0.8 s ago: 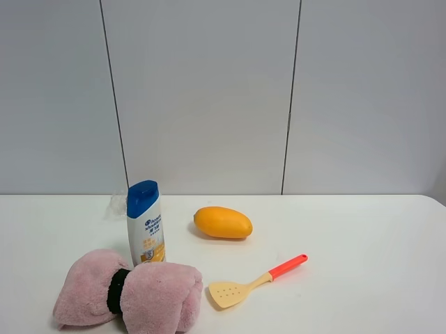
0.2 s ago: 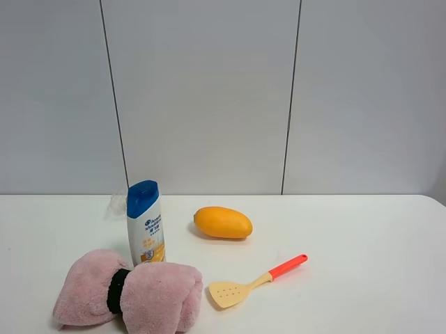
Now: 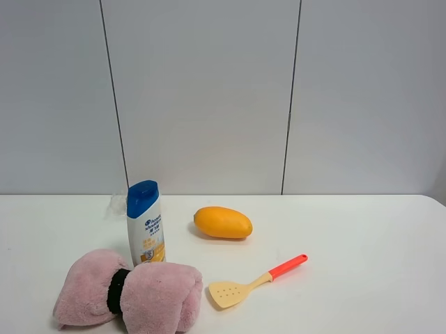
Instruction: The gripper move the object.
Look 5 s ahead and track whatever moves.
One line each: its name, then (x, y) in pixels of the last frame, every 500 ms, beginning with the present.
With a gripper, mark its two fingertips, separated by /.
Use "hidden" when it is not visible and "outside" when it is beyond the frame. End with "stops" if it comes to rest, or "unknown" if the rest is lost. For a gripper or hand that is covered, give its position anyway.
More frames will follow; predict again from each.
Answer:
white shampoo bottle with blue cap: (146, 227) (146, 227) (146, 227) (146, 227) (146, 227) (146, 227) (146, 227) (146, 226) (155, 212) (190, 124) (263, 80)
black robot gripper: outside outside outside outside (93, 161)/(97, 152) (131, 197)/(134, 188) (161, 227)/(162, 217) (164, 235)/(159, 217) (169, 211)/(165, 200) (203, 124)/(198, 116) (276, 80)/(269, 75)

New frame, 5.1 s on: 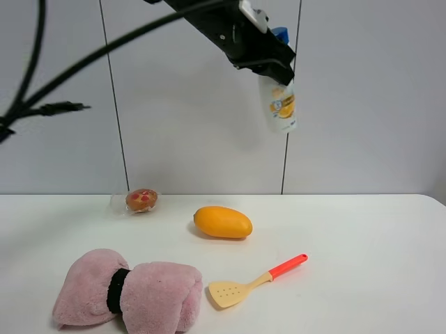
white shampoo bottle with blue cap: (277, 81) (291, 164) (284, 188) (282, 194) (284, 196) stops
black robot gripper: (290, 81)/(283, 75) (304, 162)/(308, 150) (295, 188)/(300, 177) (294, 193)/(295, 183) (294, 184)/(282, 174) (255, 138)/(259, 134) outside outside outside outside outside

